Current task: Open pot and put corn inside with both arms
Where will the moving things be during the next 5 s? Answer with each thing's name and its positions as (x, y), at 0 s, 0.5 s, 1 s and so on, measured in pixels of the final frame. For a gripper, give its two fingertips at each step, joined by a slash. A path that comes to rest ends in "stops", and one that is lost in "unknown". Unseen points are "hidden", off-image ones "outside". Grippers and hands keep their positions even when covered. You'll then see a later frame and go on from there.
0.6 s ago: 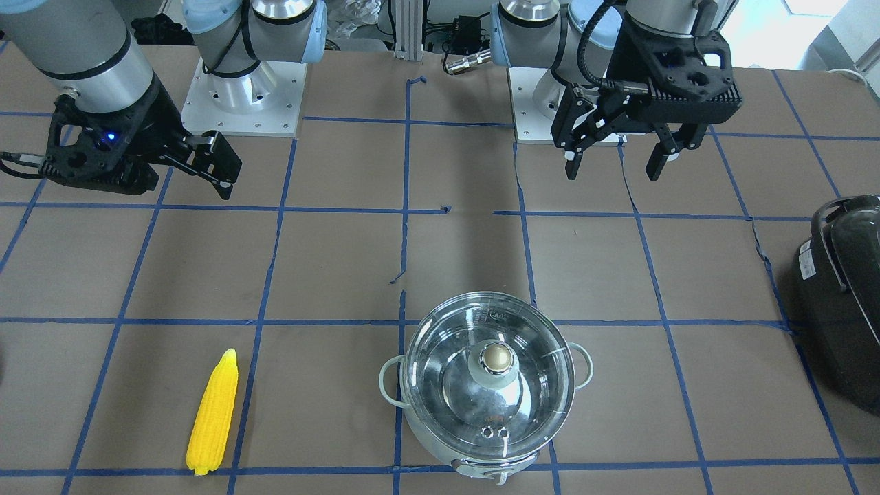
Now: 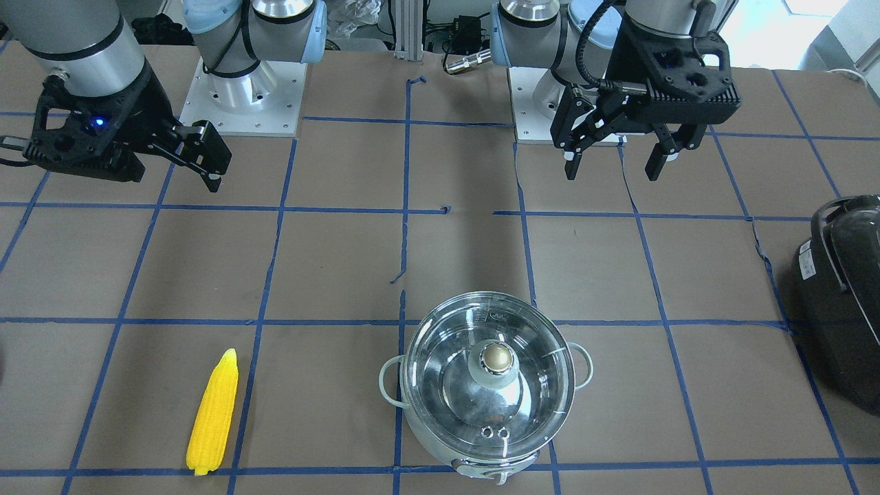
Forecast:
glass pot lid with knob: (490, 374) (490, 374) (490, 374) (490, 374) (490, 374) (490, 374) (490, 374) (490, 374) (490, 374) (496, 374) (573, 370)
robot's left gripper: (646, 178)/(572, 177) (646, 178)/(572, 177) (645, 178)/(571, 177) (644, 181)/(570, 181) (633, 224)/(559, 228) (572, 315)/(504, 319) (538, 357)/(472, 362) (530, 368)/(469, 373) (520, 367)/(468, 371) (507, 368)/(472, 370) (525, 351)/(490, 353)
robot's right gripper: (215, 188)/(145, 178) (215, 187)/(144, 177) (220, 187)/(150, 178) (218, 187)/(148, 177) (215, 189)/(145, 178) (212, 208)/(144, 195) (217, 270)/(154, 256) (220, 344)/(160, 329) (229, 388)/(173, 373) (241, 406)/(188, 392) (239, 416)/(196, 405)

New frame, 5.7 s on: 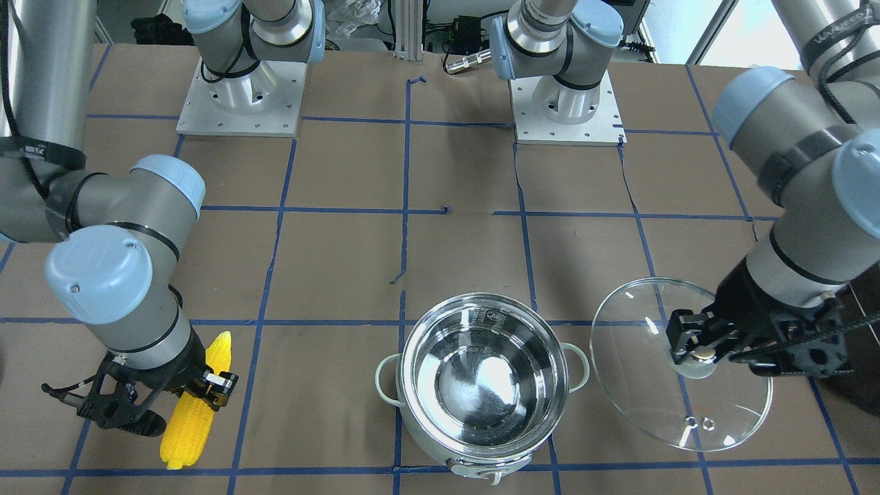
yellow corn cob: (197, 401) (309, 375) (398, 372) (471, 384) (477, 384) (478, 384) (476, 384) stops
glass pot lid with knob: (682, 364) (695, 355) (694, 349) (684, 344) stops
robot's left gripper: (707, 356)/(674, 357) (729, 350)/(701, 351) (712, 344)/(687, 346) (704, 341)/(679, 343) (702, 339)/(676, 341) (717, 336)/(670, 339) (723, 331)/(673, 334) (695, 294)/(635, 300) (640, 207)/(565, 209) (628, 182)/(553, 181) (664, 179)/(589, 182)
robot's right gripper: (221, 405)/(194, 397) (323, 359)/(297, 351) (433, 385)/(410, 378) (485, 387)/(463, 382) (492, 379)/(466, 374) (507, 371)/(445, 363) (469, 359)/(403, 358) (338, 323)/(267, 316) (272, 239)/(204, 236) (244, 182)/(176, 179) (233, 176)/(164, 172)

